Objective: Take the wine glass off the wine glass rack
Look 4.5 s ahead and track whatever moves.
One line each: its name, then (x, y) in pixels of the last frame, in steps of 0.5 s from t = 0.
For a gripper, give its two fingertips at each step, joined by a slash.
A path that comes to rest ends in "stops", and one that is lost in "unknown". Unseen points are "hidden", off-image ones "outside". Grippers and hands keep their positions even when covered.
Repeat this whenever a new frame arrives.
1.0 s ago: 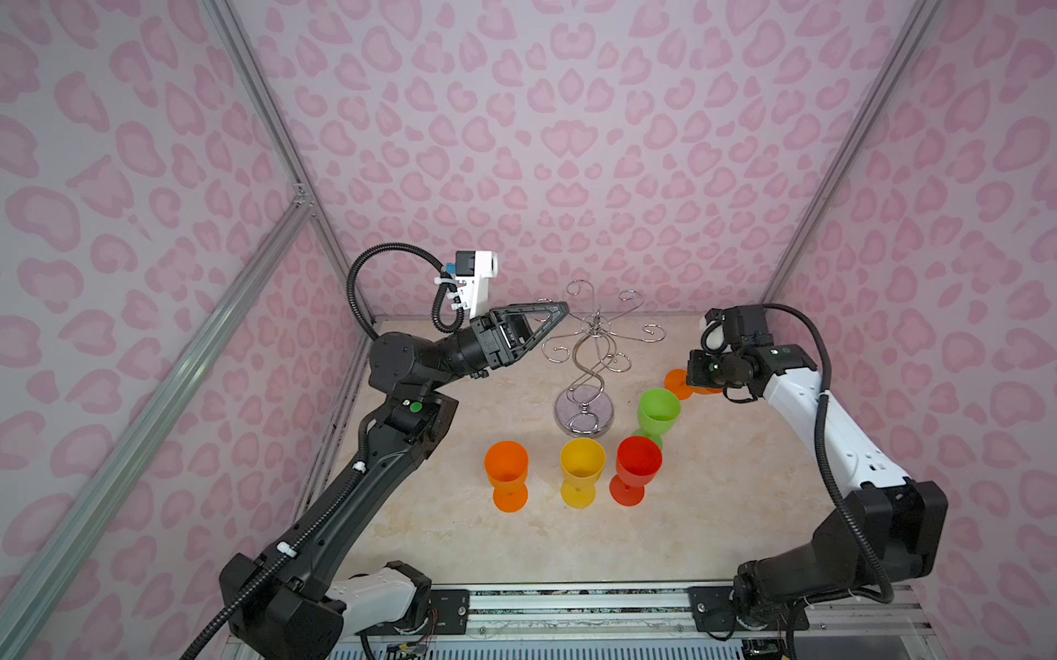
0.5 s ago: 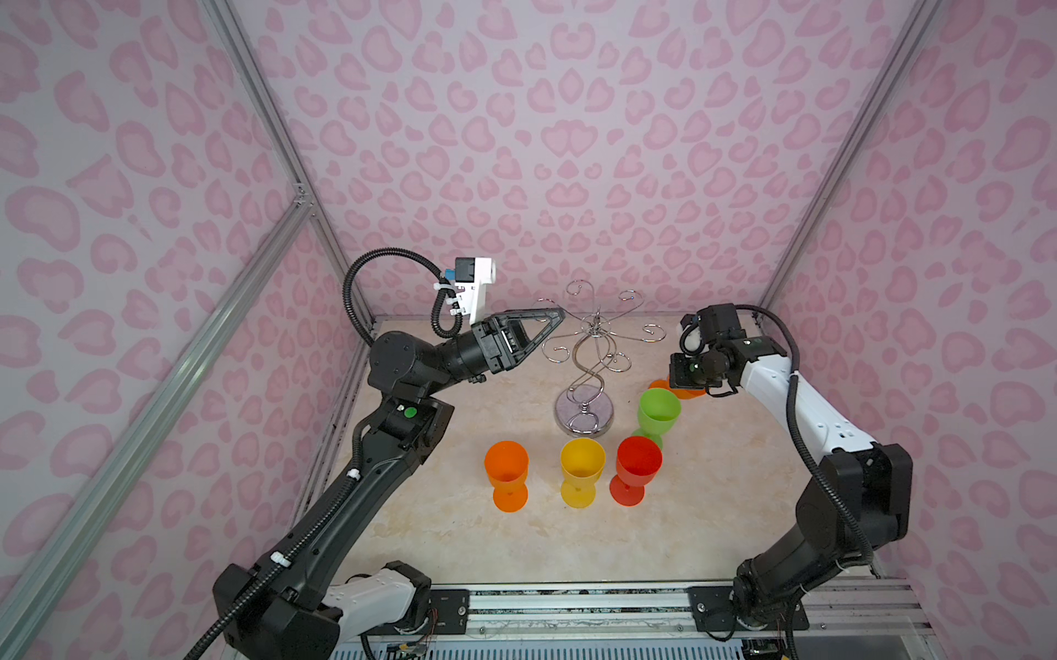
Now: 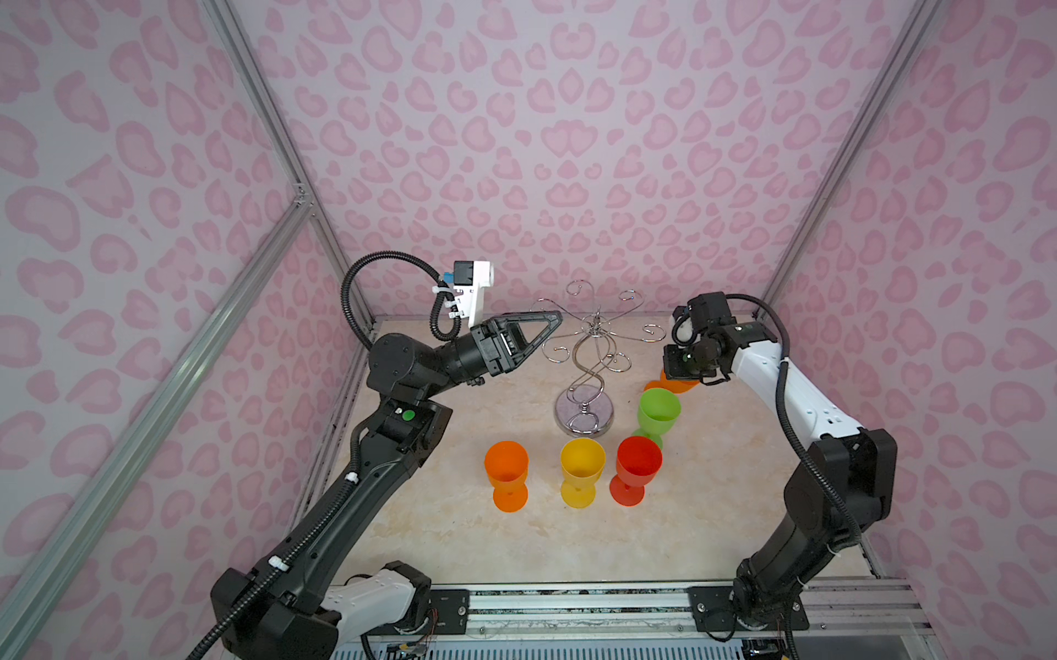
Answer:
robot's left gripper: (560, 315)/(558, 319) (559, 315)/(558, 319) (554, 313)/(554, 317) (473, 306)/(489, 305) (384, 360)/(426, 345) (388, 399)/(428, 386) (394, 403)/(433, 394) (391, 407)/(433, 397) stops
robot's right gripper: (665, 370)/(668, 370) (663, 368)/(670, 368) (679, 349)/(690, 350) (728, 348)/(756, 351) (736, 370)/(789, 377) (717, 379)/(766, 387) (712, 384)/(760, 392) (698, 402)/(743, 406) stops

